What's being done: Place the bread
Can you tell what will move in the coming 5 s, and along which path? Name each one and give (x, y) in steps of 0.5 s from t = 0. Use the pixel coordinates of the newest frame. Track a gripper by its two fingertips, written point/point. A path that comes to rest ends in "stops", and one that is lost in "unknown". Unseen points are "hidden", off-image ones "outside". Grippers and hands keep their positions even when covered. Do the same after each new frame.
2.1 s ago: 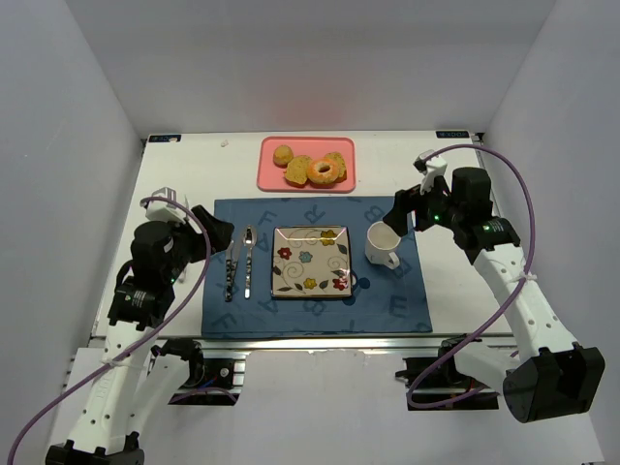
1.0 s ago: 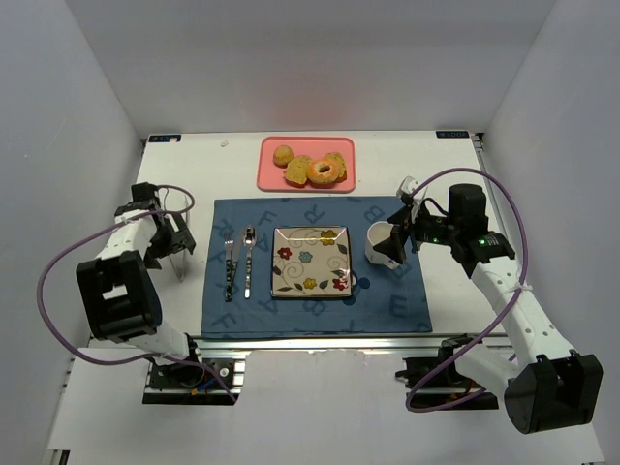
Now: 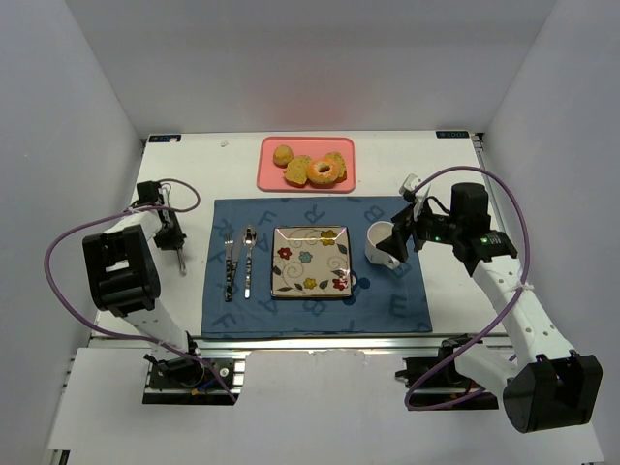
metal tongs: (175, 233) (221, 197) (283, 163) (298, 170) (298, 177) (298, 175) (293, 188) (279, 248) (286, 240) (298, 187) (310, 161)
orange bagel: (323, 171) (323, 171) (323, 171) (323, 171) (323, 171) (326, 163) (328, 171) (320, 237) (323, 260) stops
robot's left gripper: (177, 247)/(180, 246) (239, 195)/(246, 193) (274, 176)/(286, 172) (289, 182)/(302, 180) (285, 190)/(298, 190) (290, 195)/(295, 195) (289, 186)/(294, 186) (270, 272)/(276, 272) (266, 255)/(280, 256) (296, 190)/(308, 190) (300, 170)/(314, 171)

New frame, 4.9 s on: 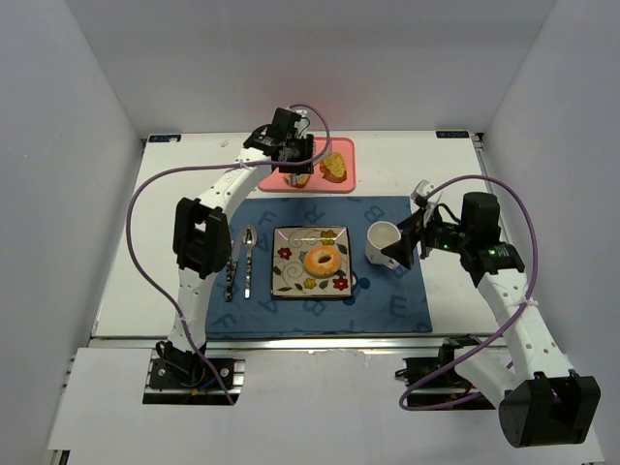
metal tongs: (310, 160) (309, 166) (310, 174) (313, 180) (306, 163) (283, 209) (276, 232) (267, 239) (270, 202) (275, 186) (273, 180)
bread slice: (333, 167) (333, 167) (334, 168) (337, 169) (335, 142) (317, 194) (311, 226) (305, 248) stops
robot's left gripper: (300, 171)/(313, 171) (302, 177)/(315, 179) (303, 189)/(311, 190) (307, 195)/(312, 196) (304, 174)/(309, 174) (264, 258)/(270, 258) (260, 274)/(271, 274) (256, 248)/(268, 249) (261, 211)/(273, 209) (266, 199)/(277, 197) (266, 192)/(277, 188)

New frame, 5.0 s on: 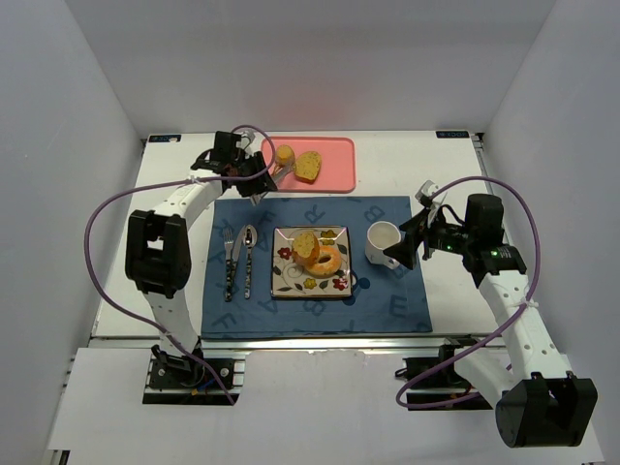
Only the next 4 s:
metal tongs: (272, 179) (277, 183) (280, 182) (263, 211) (257, 271) (253, 263) (218, 237) (171, 228) (177, 237)
bread slice: (307, 167) (306, 167) (311, 158) (305, 177) (300, 241) (298, 244) stops
robot's left gripper: (266, 192)/(277, 188) (273, 194)/(283, 191) (281, 194)/(283, 193) (263, 225)/(266, 224) (253, 285)/(257, 284) (243, 276)/(256, 273) (227, 245)/(231, 244) (172, 245)/(177, 243) (165, 258)/(190, 250)

